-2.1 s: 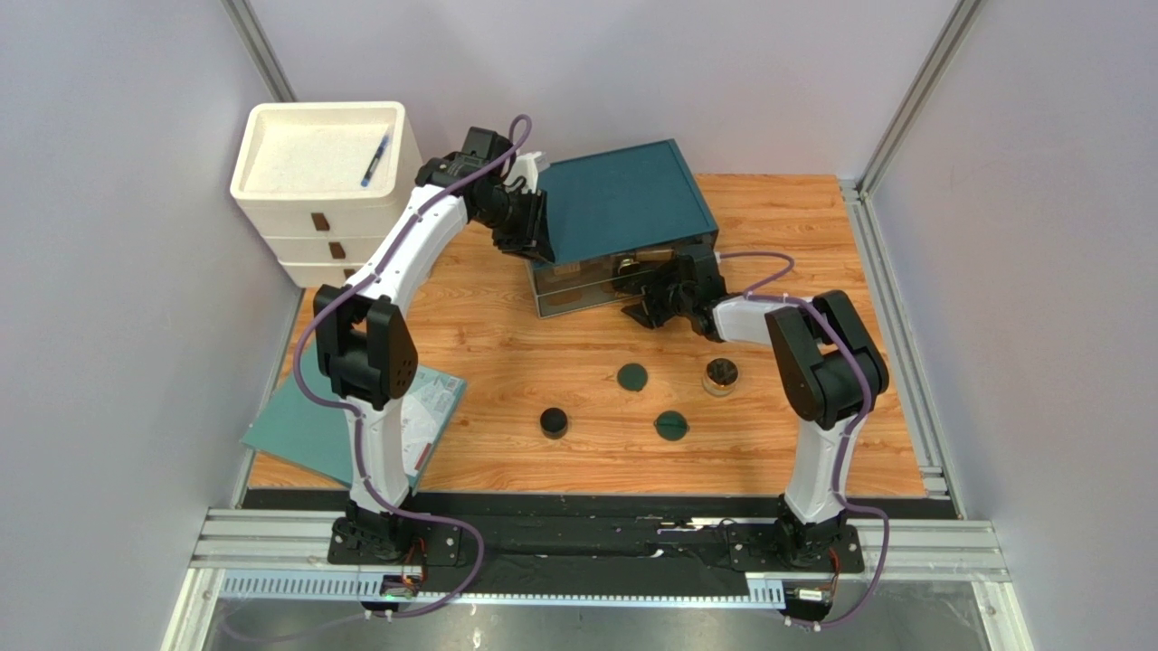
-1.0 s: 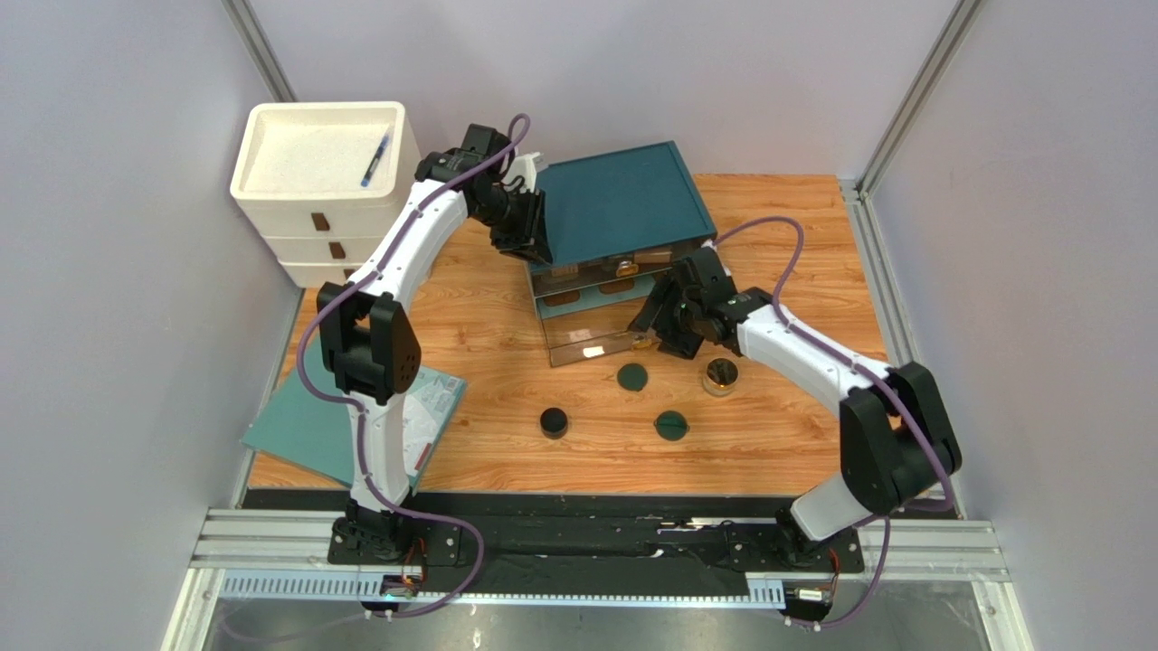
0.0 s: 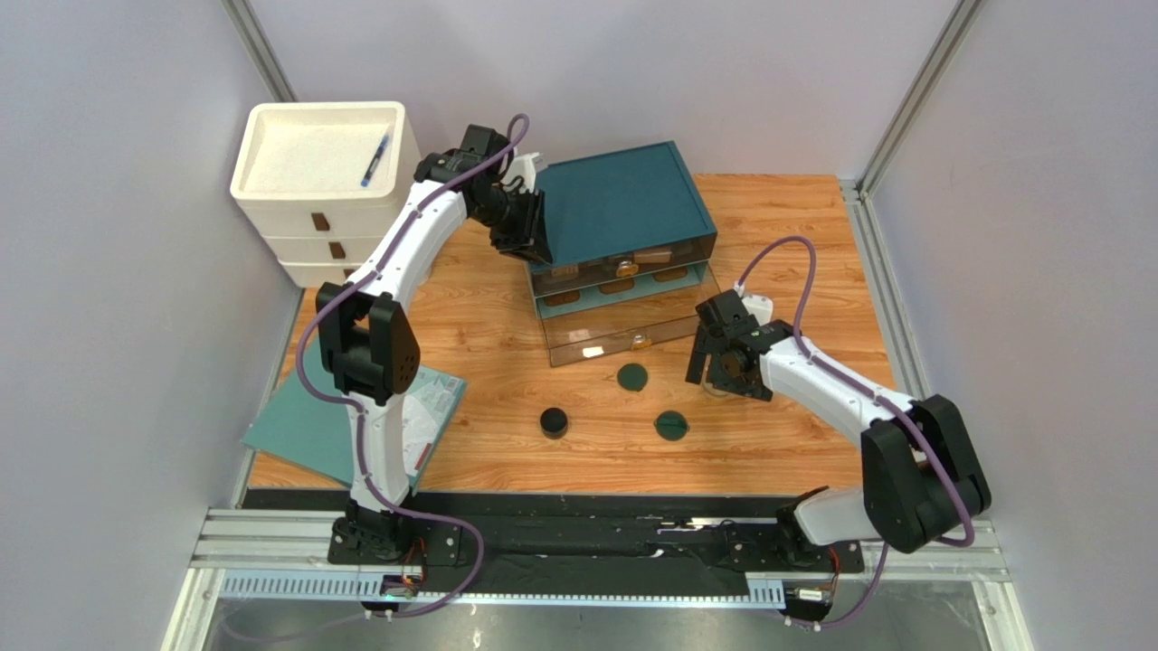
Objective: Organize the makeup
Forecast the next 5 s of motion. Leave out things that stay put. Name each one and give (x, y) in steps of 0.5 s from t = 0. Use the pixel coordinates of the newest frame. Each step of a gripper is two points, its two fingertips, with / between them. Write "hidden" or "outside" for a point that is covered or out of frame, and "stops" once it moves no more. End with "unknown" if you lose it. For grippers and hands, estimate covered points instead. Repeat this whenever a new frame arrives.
powder jar with shiny lid: (720, 376) hidden hidden hidden (670, 309) stops
dark green round compact: (671, 425) (671, 425) (671, 425) (671, 425) (671, 425) (671, 425) (671, 425) (667, 427) (648, 434) (650, 442) (649, 444)
robot's right gripper: (701, 381)/(748, 392) (705, 378)/(728, 384) (702, 352)/(729, 359) (674, 294)/(700, 300) (659, 299)/(686, 306) (663, 279)/(694, 287) (652, 371)/(684, 376) (655, 415)/(685, 419) (645, 413)/(645, 413) (629, 428)/(651, 426) (640, 447)/(666, 443)

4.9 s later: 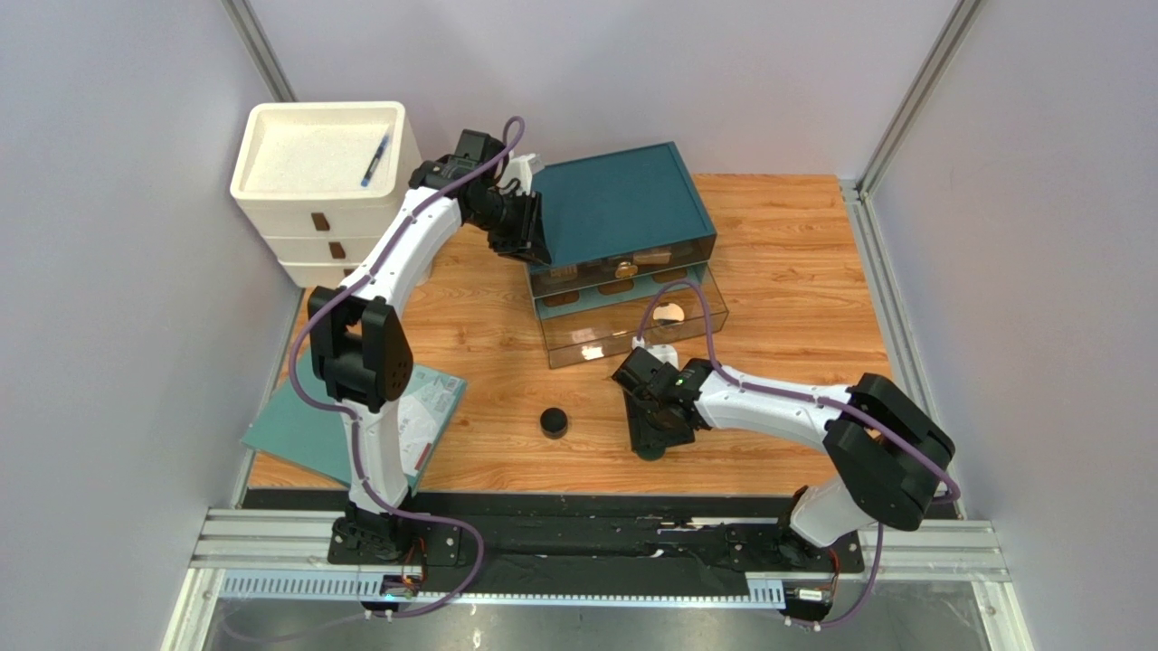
dark green round compact: (650, 445) (645, 440) hidden hidden (572, 329) stops
robot's right gripper: (640, 447)/(666, 444) (640, 445)/(640, 445) (630, 392)/(630, 392) (596, 304)/(612, 303) (597, 320)/(632, 318) (616, 391)/(648, 385) (611, 392)/(643, 386) (612, 382)/(646, 375) (612, 373)/(612, 373) (616, 355)/(616, 355) (578, 336)/(608, 328)

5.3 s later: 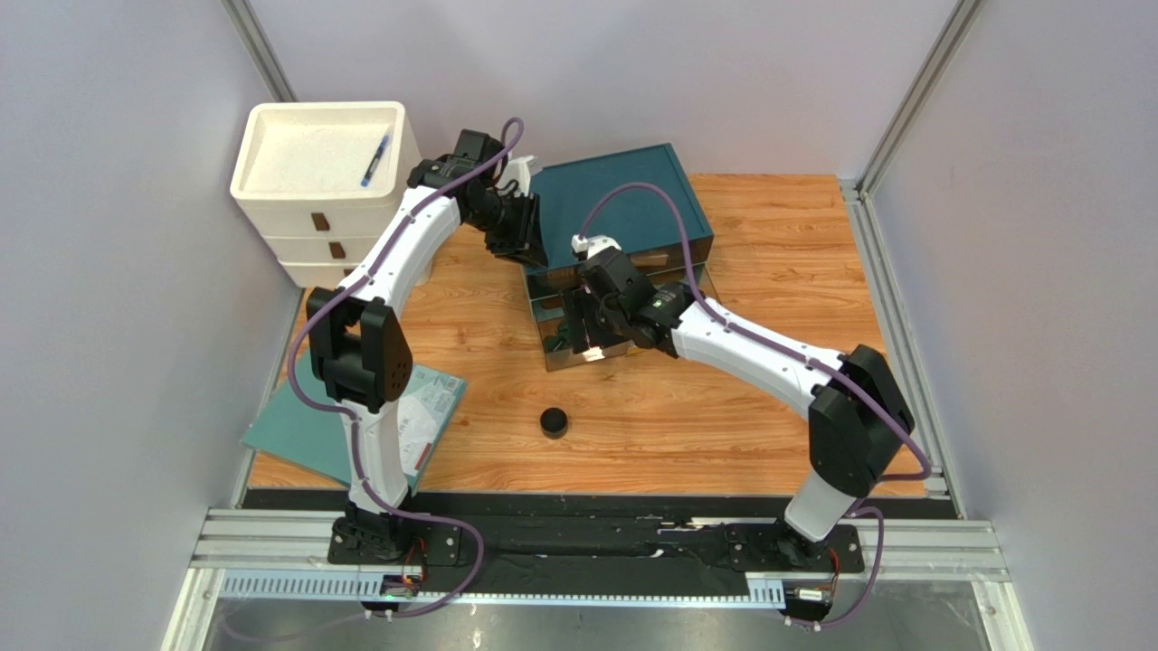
clear lower organizer drawer: (628, 318) (628, 318) (628, 318) (628, 318) (628, 318) (628, 318) (628, 318) (628, 318) (625, 313) (619, 298) (616, 286)
small black jar: (554, 423) (554, 423) hidden hidden hidden hidden hidden (601, 325) (598, 317) hidden hidden
robot's right gripper: (573, 341)/(607, 330) (529, 447)/(555, 421) (537, 433)/(564, 406) (550, 430)/(563, 419) (565, 376)/(583, 366) (581, 332)/(611, 323) (602, 331)/(625, 329) (647, 374)/(647, 374) (631, 356)/(631, 356) (617, 316)/(617, 316) (601, 305)/(601, 305)

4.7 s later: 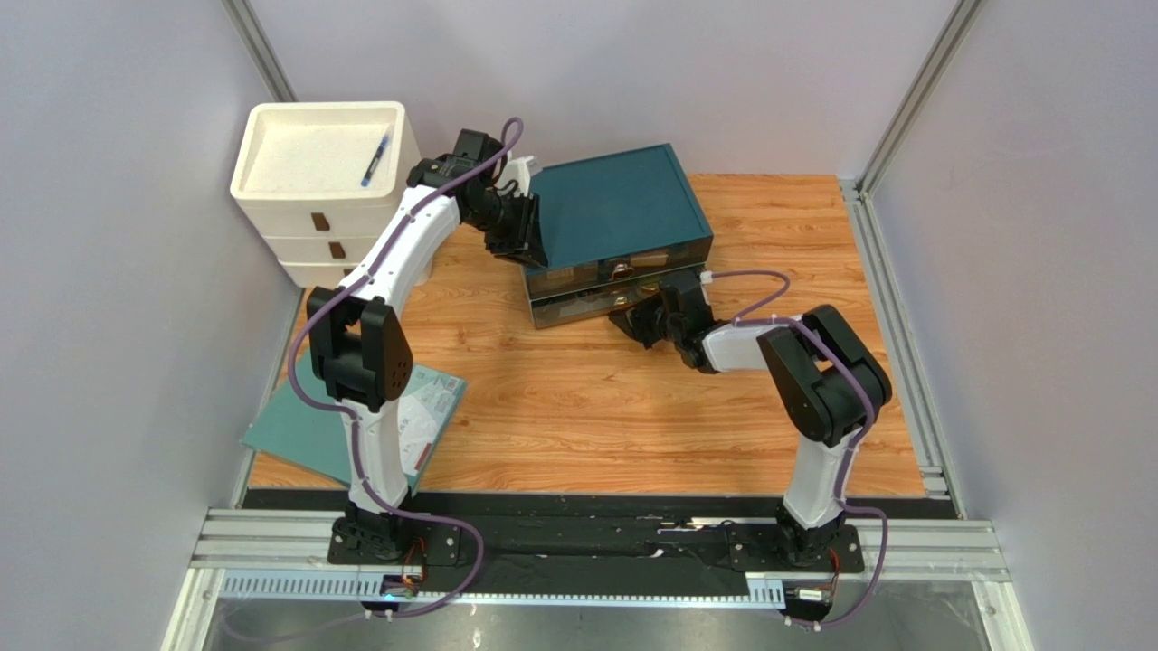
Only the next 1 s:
robot's left gripper: (538, 265)/(546, 265) (536, 265)/(544, 264) (508, 245)/(531, 244)
robot's right gripper: (611, 314)/(611, 314) (600, 298)/(600, 298) (635, 293)/(651, 314)

